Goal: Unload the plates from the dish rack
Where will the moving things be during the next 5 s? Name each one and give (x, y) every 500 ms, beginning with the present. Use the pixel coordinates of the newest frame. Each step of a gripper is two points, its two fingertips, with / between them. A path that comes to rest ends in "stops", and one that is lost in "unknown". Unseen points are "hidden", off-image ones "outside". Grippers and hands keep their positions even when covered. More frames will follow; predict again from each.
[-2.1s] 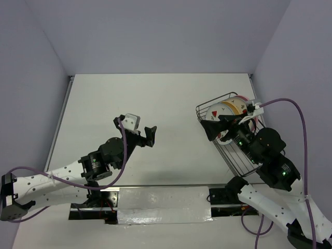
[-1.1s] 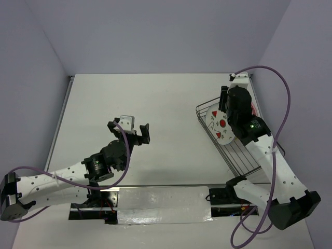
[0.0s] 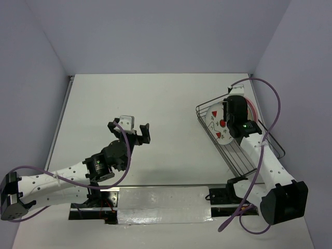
white watermelon-pattern plate: (220, 123) (220, 123) (220, 122) (219, 120) (221, 113) (218, 100) (198, 103) (174, 126) (167, 140) stops
robot's right gripper: (230, 112)/(235, 112) (229, 112)/(234, 112) (228, 111)/(231, 111) (229, 111)/(230, 110) (231, 103)/(232, 103) (239, 86)/(240, 86) (211, 92)/(212, 92) (184, 123)/(185, 123) (179, 130)/(179, 130) (178, 131)/(179, 131) (180, 132)/(183, 132)

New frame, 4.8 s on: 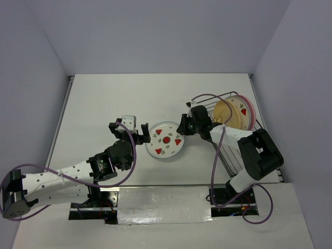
yellow plate: (228, 119) (228, 119) (228, 119) (228, 119) (228, 119) (228, 119) (228, 119) (229, 116) (227, 102) (199, 95) (175, 110)
robot's left gripper: (127, 121)/(147, 123) (127, 121)/(147, 123) (127, 122)/(147, 123) (129, 122)/(148, 124) (128, 121)/(148, 123) (128, 121)/(148, 123) (127, 121)/(147, 123) (127, 121)/(147, 123) (129, 122)/(149, 124) (143, 106)/(156, 107) (153, 112)/(161, 113)
robot's right gripper: (178, 130)/(180, 130) (181, 132)/(185, 132) (183, 130)/(188, 129) (203, 96)/(211, 96) (233, 110)/(240, 110) (237, 111)/(242, 111) (240, 112)/(241, 112) (242, 111)/(243, 111) (253, 97)/(253, 97) (217, 93)/(217, 93) (195, 105)/(195, 105)

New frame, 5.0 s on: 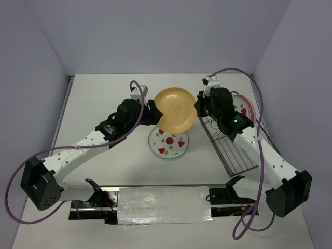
yellow plate: (175, 110) (171, 109) (163, 110) (138, 116) (126, 122) (124, 126) (123, 128) stops
robot's left gripper: (153, 112)/(162, 114) (152, 112)/(152, 112) (141, 110)/(141, 110) (114, 124)/(114, 124) (108, 133)/(108, 133) (107, 137)/(107, 137) (105, 140)/(108, 137) (103, 138)/(109, 132) (130, 124)/(145, 124) (141, 123)/(157, 126) (138, 124)/(155, 127)
robot's right gripper: (195, 104)/(195, 104) (192, 106)/(193, 106) (184, 106)/(191, 105) (189, 109)/(196, 108) (190, 110)/(197, 108) (190, 110)/(198, 108) (190, 110)/(198, 108) (191, 110)/(199, 108) (199, 94)/(208, 94) (219, 87)/(229, 89) (242, 97)/(251, 98)

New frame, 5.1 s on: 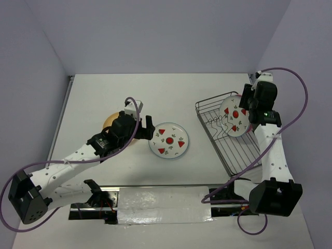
white watermelon-pattern plate: (235, 116) (235, 116) (235, 116) (235, 116) (235, 116) (235, 116) (234, 116) (233, 116) (233, 116) (236, 113) (241, 102)
robot's right gripper: (243, 99)/(252, 101) (241, 106)/(248, 106) (239, 110)/(245, 110) (242, 103)/(248, 103) (242, 105)/(248, 105) (240, 106)/(246, 105) (241, 107)/(244, 107) (242, 107)/(243, 107) (242, 108)/(243, 108) (246, 104)/(247, 104) (251, 95)/(252, 95)

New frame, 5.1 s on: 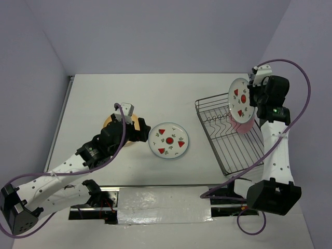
white watermelon-pattern plate: (242, 101) (227, 84) (191, 101) (174, 132) (173, 137) (172, 137) (174, 137) (174, 138) (173, 140) stops
robot's left gripper: (133, 123)/(150, 127) (129, 122)/(146, 125) (121, 123)/(139, 123) (120, 122)/(138, 123) (121, 123)/(139, 123) stops
robot's right gripper: (252, 94)/(253, 94) (245, 77)/(246, 77) (197, 94)/(197, 94) (185, 124)/(185, 124) (183, 128)/(184, 128) (183, 129)/(184, 129) (184, 129)/(188, 129) (185, 132)/(190, 132) (183, 133)/(189, 132) (181, 133)/(189, 131) (180, 125)/(190, 123)

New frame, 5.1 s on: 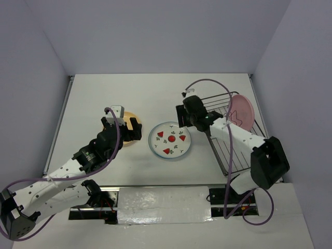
pink plate: (241, 114) (241, 114) (241, 114) (241, 114) (241, 114) (241, 113) (243, 110) (245, 106) (243, 106) (241, 109) (242, 108)
wire dish rack: (233, 132) (233, 132) (233, 132) (233, 132) (233, 132) (232, 131) (230, 128) stops
robot's right gripper: (181, 120)/(191, 118) (234, 80)/(245, 81) (248, 99)/(259, 101) (248, 102)/(259, 103) (247, 106)/(256, 106) (250, 106)/(253, 106) (253, 104)/(254, 104) (257, 99)/(258, 99) (254, 101)/(255, 101) stops

